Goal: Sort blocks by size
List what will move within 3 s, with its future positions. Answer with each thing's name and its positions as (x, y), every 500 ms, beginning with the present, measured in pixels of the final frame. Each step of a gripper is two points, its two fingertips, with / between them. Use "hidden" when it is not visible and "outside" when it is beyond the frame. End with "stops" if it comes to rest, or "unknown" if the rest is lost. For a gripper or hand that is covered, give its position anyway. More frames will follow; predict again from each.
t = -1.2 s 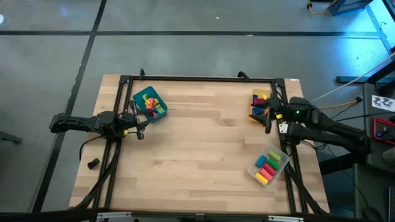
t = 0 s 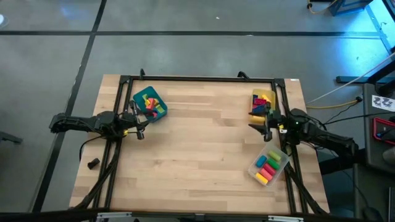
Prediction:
robot's right gripper: (248, 125)/(248, 114) (248, 114)/(251, 105) (247, 115)/(251, 106) (247, 123)/(248, 113) stops

